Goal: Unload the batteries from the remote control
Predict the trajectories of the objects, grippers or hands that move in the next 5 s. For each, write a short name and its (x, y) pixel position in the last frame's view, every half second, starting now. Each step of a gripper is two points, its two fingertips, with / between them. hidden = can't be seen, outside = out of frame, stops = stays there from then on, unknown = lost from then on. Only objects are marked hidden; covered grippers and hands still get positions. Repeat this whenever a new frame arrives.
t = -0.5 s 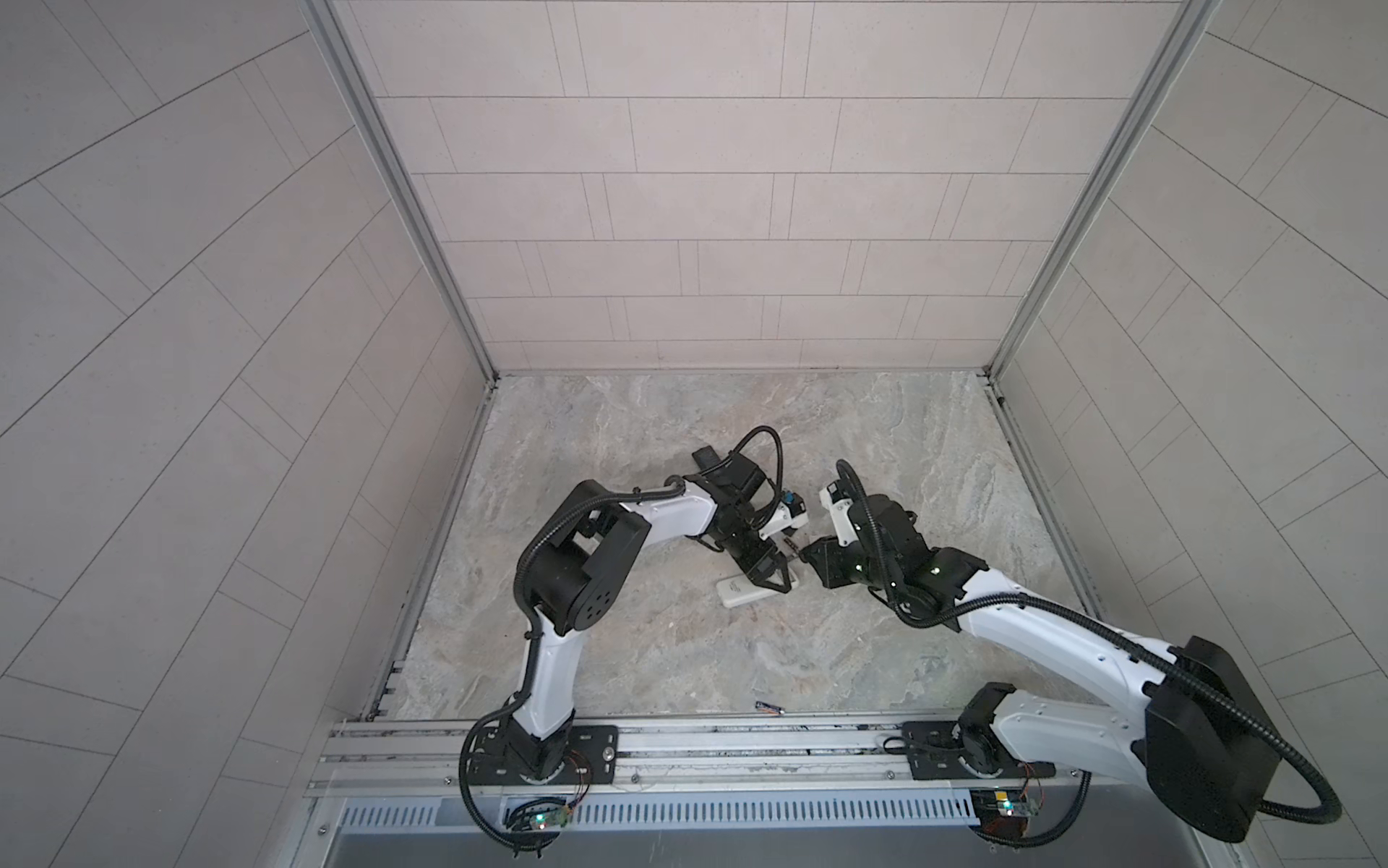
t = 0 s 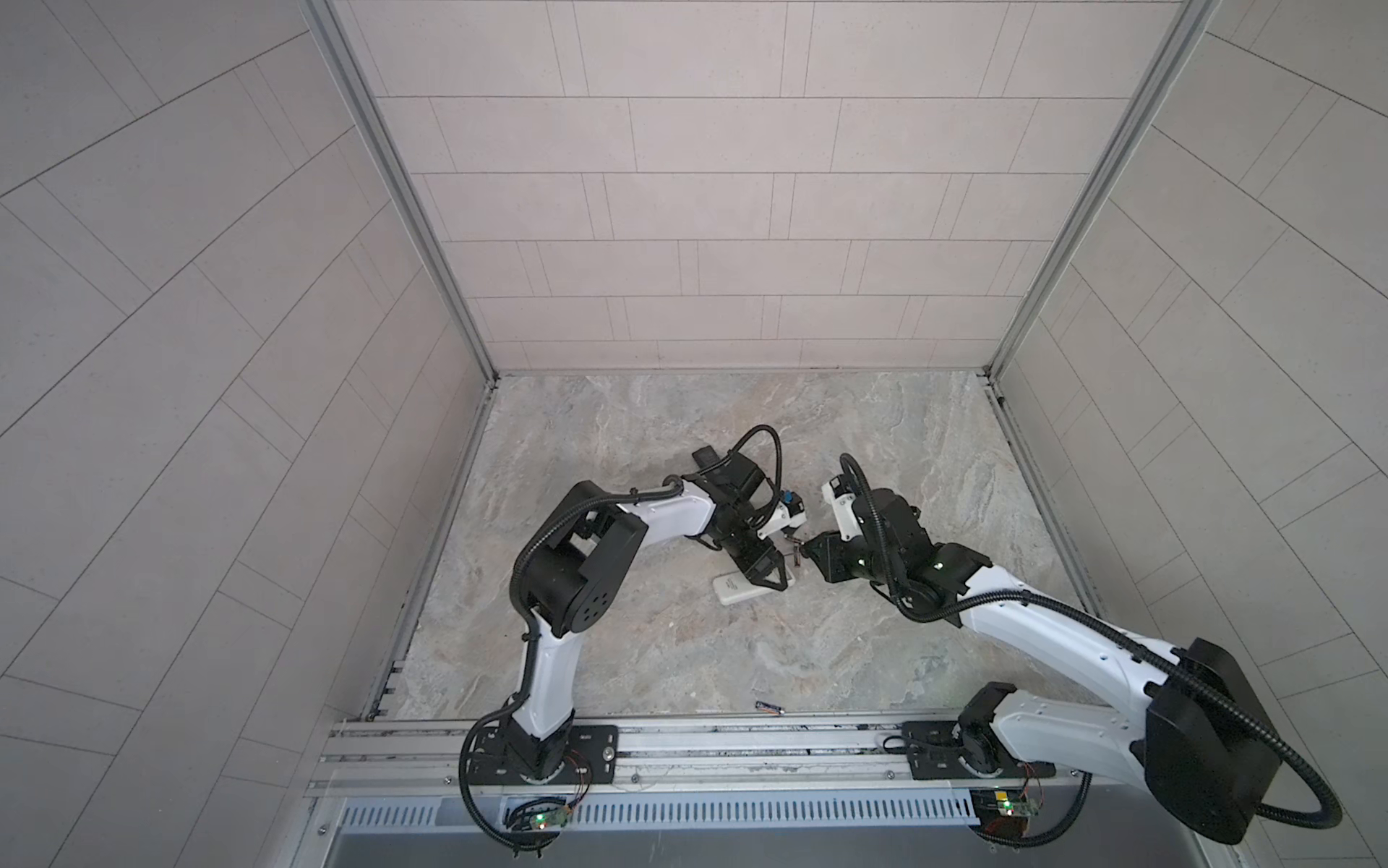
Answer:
green-handled screwdriver: (815, 553) (844, 540) (873, 526) (873, 512) (864, 506) (860, 508) (863, 516) (867, 523) (870, 527) (867, 534) (859, 539)
left gripper: (772, 588)/(785, 579) (758, 584)/(775, 574) (745, 580)/(765, 570) (735, 573)/(758, 559) (715, 558)/(736, 538) (697, 547)/(717, 522) (693, 545)/(712, 517) stops
right gripper: (805, 553)/(805, 542) (833, 541)/(833, 530) (862, 528)/(862, 517) (865, 516)/(866, 505) (855, 509)/(858, 498) (849, 510)/(853, 499) (853, 518)/(858, 507) (857, 525)/(865, 513) (861, 529)/(872, 515) (859, 540)/(872, 521) (853, 554)/(860, 529)

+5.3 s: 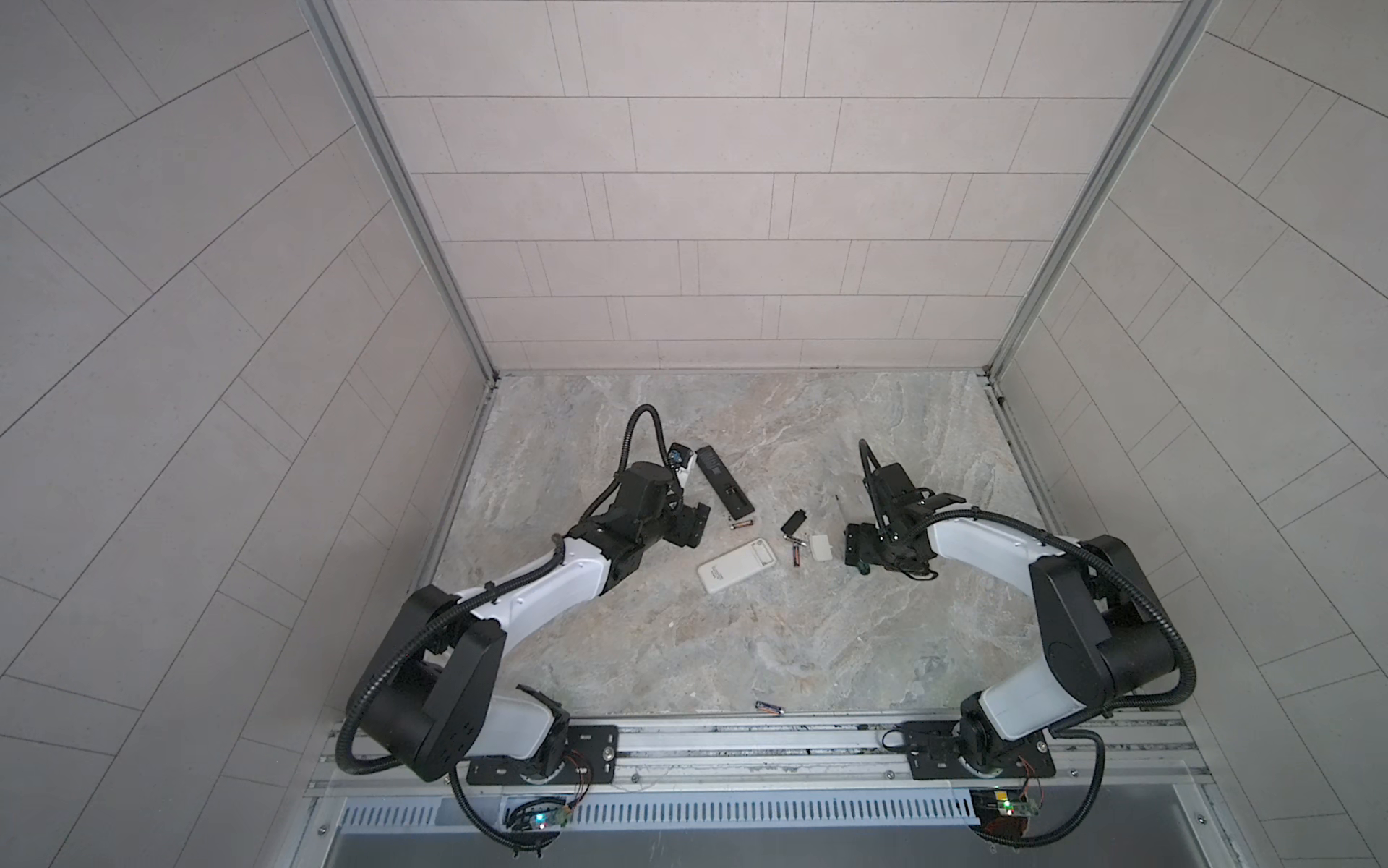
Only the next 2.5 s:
left gripper: (685, 542)/(703, 512) (668, 521)/(679, 488) (623, 515)/(641, 481) (514, 519)/(588, 505) (532, 510)/(599, 499) (534, 501)/(601, 490)
right gripper: (850, 562)/(852, 534) (844, 545)/(846, 519) (855, 534)/(864, 509) (906, 510)/(971, 506) (895, 507)/(969, 509) (894, 503)/(969, 506)

